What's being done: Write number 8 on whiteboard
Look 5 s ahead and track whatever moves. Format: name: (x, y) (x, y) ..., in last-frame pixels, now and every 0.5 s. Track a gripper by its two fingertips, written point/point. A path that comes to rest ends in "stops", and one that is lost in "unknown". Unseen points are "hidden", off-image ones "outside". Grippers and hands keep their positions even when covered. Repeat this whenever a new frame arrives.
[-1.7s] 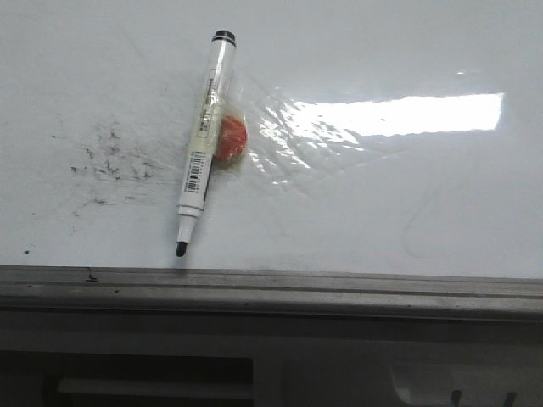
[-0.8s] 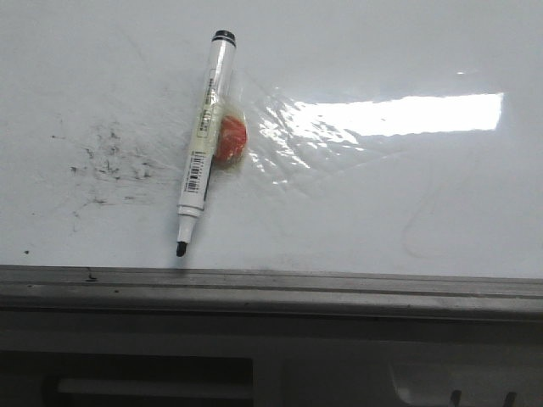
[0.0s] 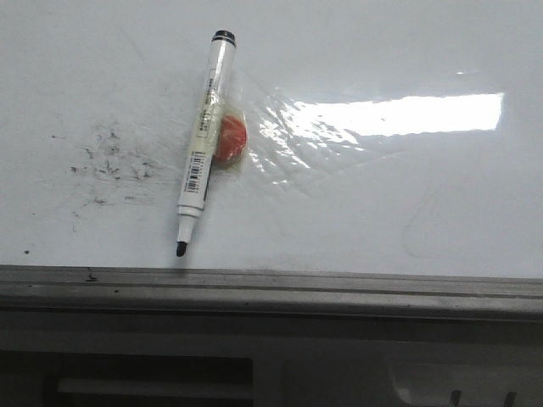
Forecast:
white marker with taped red magnet: (205, 140) (205, 140) (205, 140) (205, 140) (205, 140) (205, 140) (205, 140) (206, 140) (196, 137) (199, 117) (224, 103)
left gripper: outside outside outside outside outside (92, 168)/(38, 181) (151, 160)/(94, 173) (202, 172)/(144, 183) (204, 193)/(162, 200) (208, 195)/(183, 197) (226, 191)/(202, 187)

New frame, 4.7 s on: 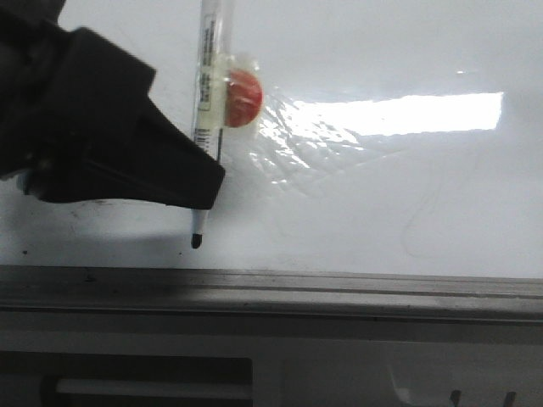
white marker with taped red magnet: (212, 102) (232, 103) (252, 105) (271, 106) (348, 67) (416, 23) (419, 7) (398, 9) (379, 19) (416, 30) (399, 76)
left gripper: (217, 189)/(193, 187) (232, 192)/(208, 188) (247, 194)/(223, 189) (261, 197)/(238, 191) (221, 99)/(192, 94) outside outside outside outside outside outside
right gripper: outside outside outside (188, 98)/(233, 102) (293, 51)/(327, 53) outside outside (406, 0)/(424, 3) (361, 0)/(395, 30) (387, 15)/(434, 36) (360, 83)/(420, 100)

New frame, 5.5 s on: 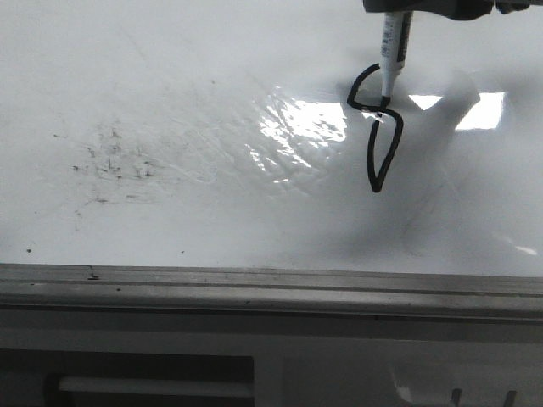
white marker with taped red magnet: (397, 21) (391, 7) hidden hidden (290, 25) (265, 25) (265, 21) (263, 25) (248, 42) (234, 53) (223, 51)
left gripper: outside outside outside outside (137, 21)/(98, 25) (302, 69)/(241, 73) (343, 75)/(284, 81) (331, 102)/(277, 103) (282, 217)/(242, 201) (250, 228)/(218, 211) (228, 165)/(199, 158)

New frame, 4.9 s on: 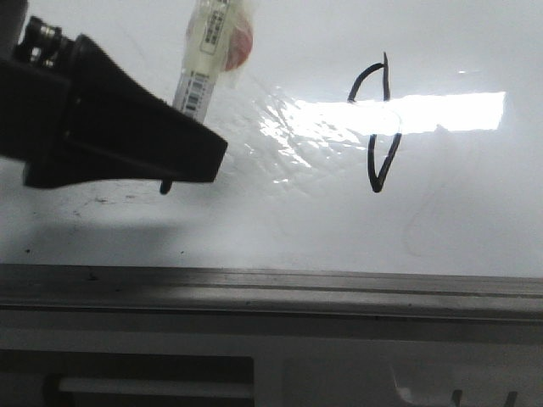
white marker with taped red magnet: (212, 47) (266, 68) (278, 64) (287, 74) (292, 102) (295, 114) stops
left gripper: (219, 163)/(191, 155) (263, 175)/(233, 170) (291, 154)/(264, 160) (310, 139)/(277, 154) (320, 130)/(267, 156) (329, 124)/(263, 158) outside outside outside outside outside

